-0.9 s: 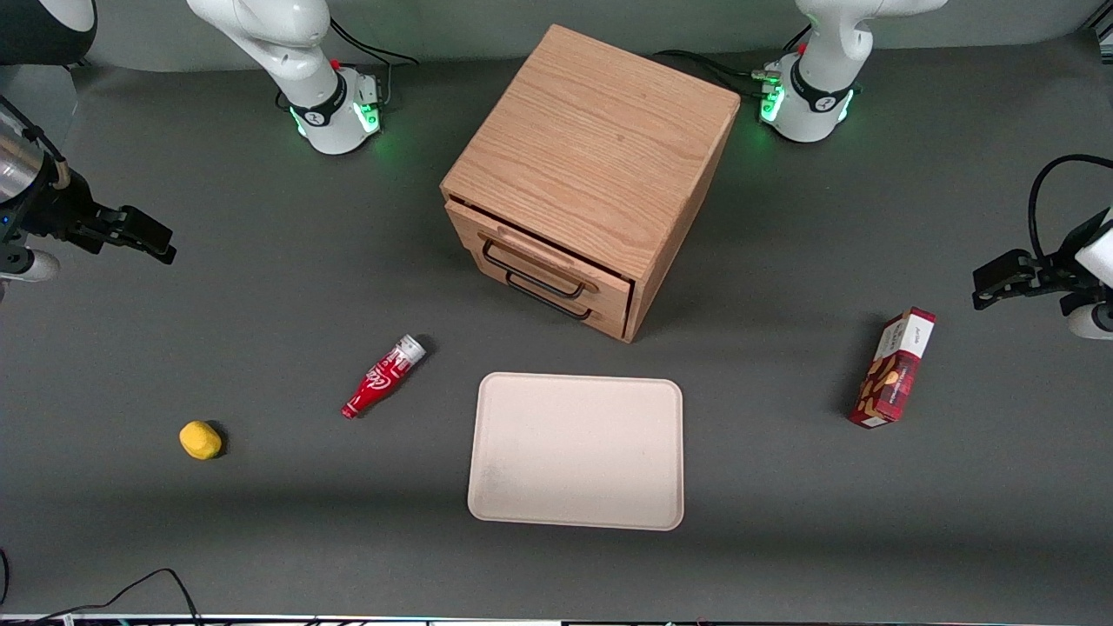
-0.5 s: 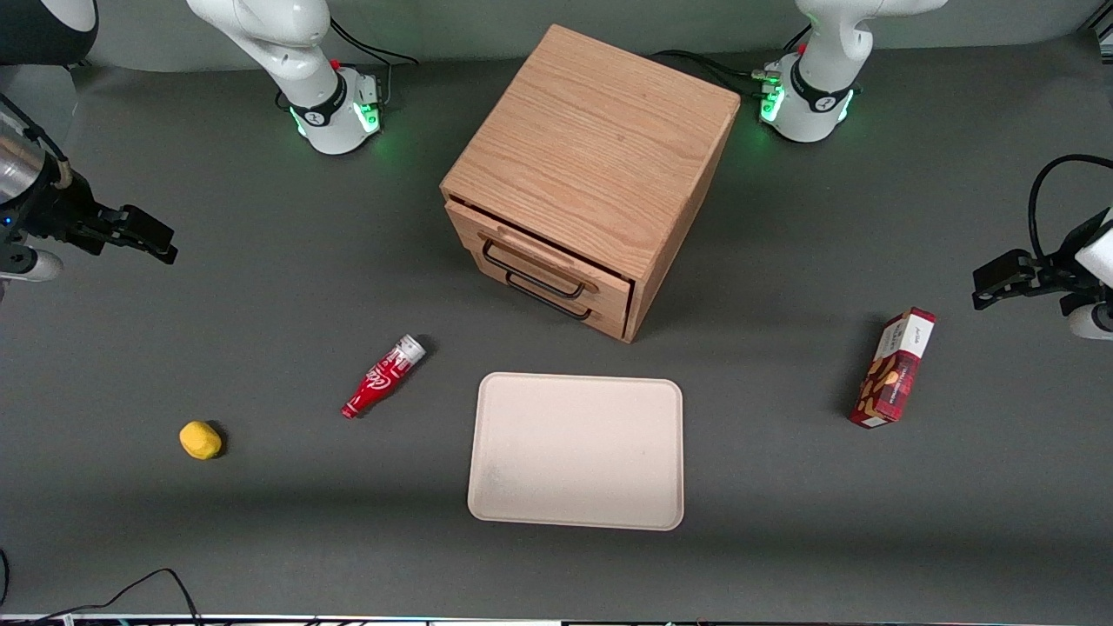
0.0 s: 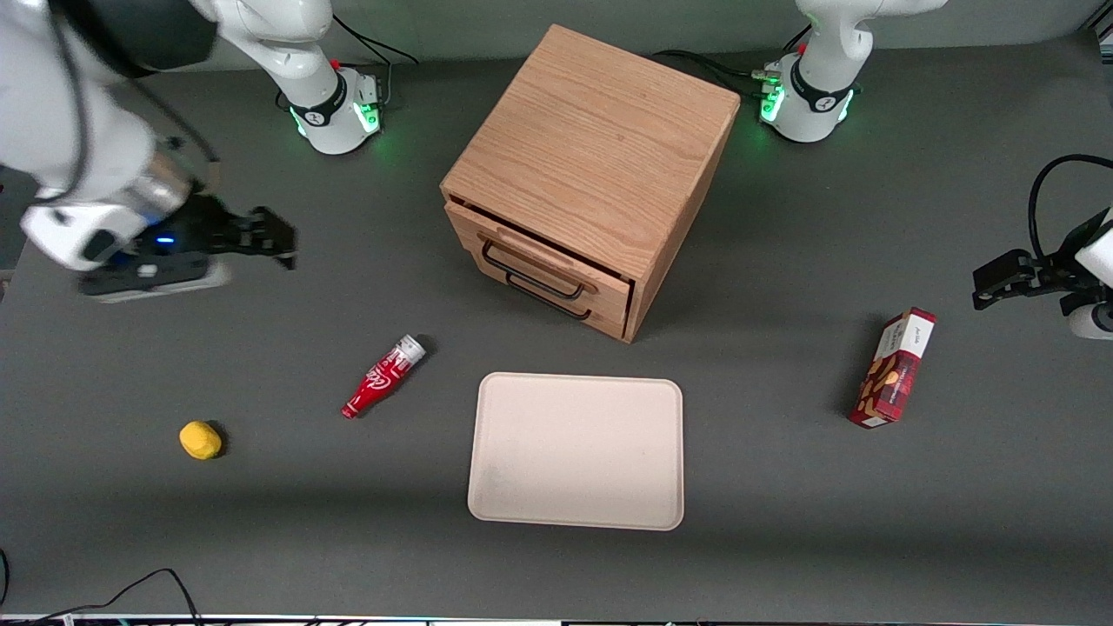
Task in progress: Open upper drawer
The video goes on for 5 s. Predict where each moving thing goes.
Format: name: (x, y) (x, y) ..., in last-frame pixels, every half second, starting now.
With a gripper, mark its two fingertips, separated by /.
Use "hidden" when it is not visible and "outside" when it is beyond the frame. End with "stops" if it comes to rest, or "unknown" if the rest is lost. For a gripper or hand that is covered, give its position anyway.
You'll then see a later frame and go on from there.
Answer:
wooden upper drawer with black handle: (577, 191) (577, 191) (577, 191) (577, 191) (574, 198) (563, 217) (542, 254) (518, 294) (497, 329) stops
gripper: (220, 274)/(288, 264) (387, 299)/(442, 263) (472, 303)/(509, 255) (492, 309)/(525, 262) (493, 326)/(525, 280) (486, 342)/(517, 295) (447, 386)/(479, 338) (398, 440)/(435, 392) (386, 454)/(425, 407) (381, 458)/(423, 410) (311, 436)/(362, 387)

